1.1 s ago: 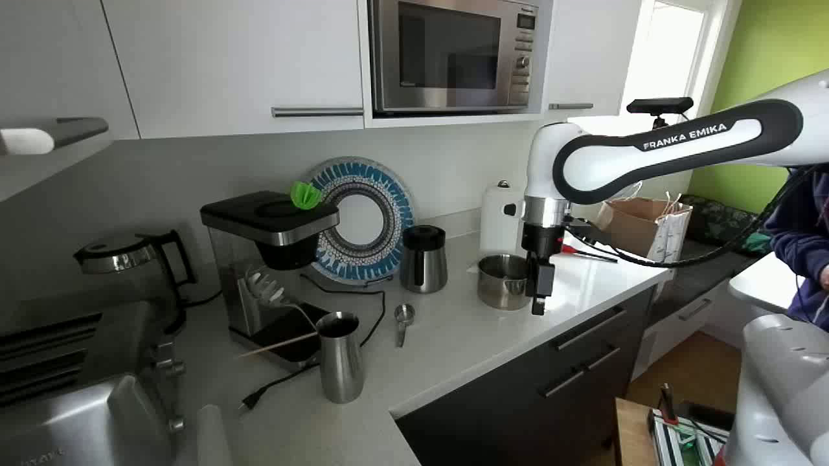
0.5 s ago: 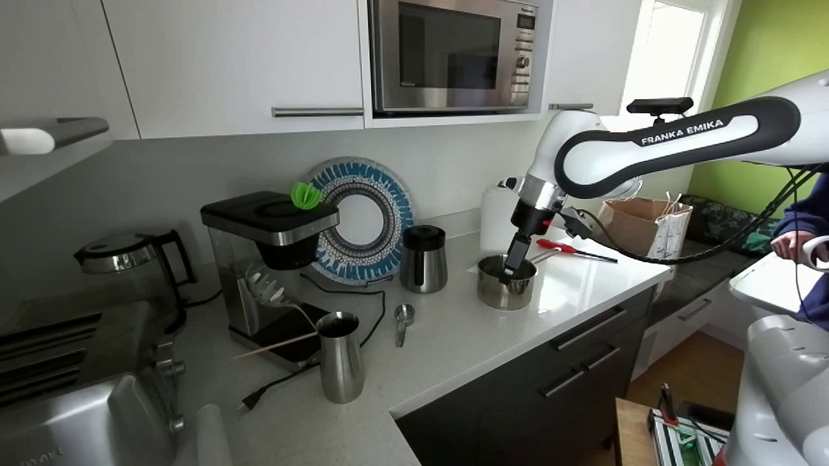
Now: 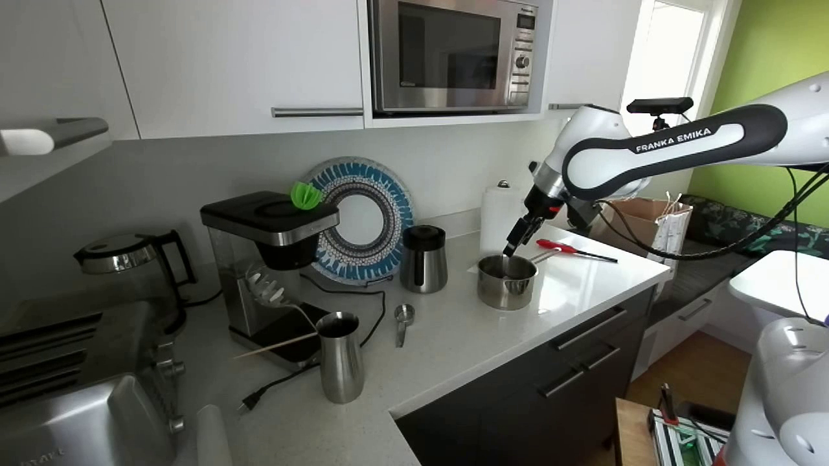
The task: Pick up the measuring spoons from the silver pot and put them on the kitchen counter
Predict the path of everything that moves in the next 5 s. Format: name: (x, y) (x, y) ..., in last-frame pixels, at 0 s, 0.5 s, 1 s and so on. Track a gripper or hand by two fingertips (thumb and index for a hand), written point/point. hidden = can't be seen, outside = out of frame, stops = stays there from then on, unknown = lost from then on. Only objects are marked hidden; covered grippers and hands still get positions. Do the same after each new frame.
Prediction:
metal measuring spoons: hidden hidden hidden hidden hidden hidden hidden hidden hidden (511, 258) (504, 240)
human hand: outside (802, 260)/(794, 274) (779, 260)/(772, 276) (772, 273)/(768, 289) outside outside outside outside outside outside outside
gripper: (521, 244)/(507, 256) (525, 246)/(510, 257) (522, 254)/(505, 265) (521, 262)/(503, 272) (521, 270)/(504, 282) (518, 288)/(502, 302) (516, 299)/(507, 306) (515, 298)/(512, 300) (520, 274)/(518, 275) (519, 259)/(517, 260) (514, 233)/(511, 234)

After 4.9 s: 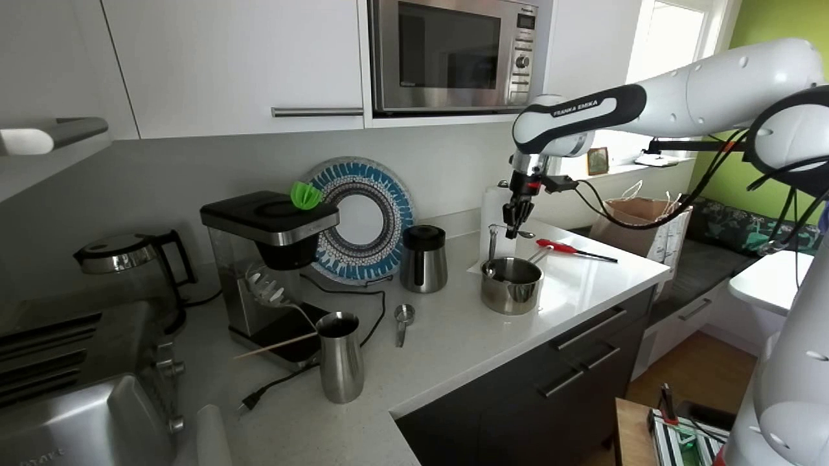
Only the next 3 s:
metal measuring spoons: (503, 242) (501, 228) (460, 232) (448, 268) (449, 287) (444, 301) (439, 314)
gripper: (513, 239)/(510, 239) (514, 223)/(512, 224) (474, 226)/(473, 228) (463, 265)/(461, 267) (461, 279)/(459, 281) (456, 304)/(455, 306) (452, 316)/(450, 318)

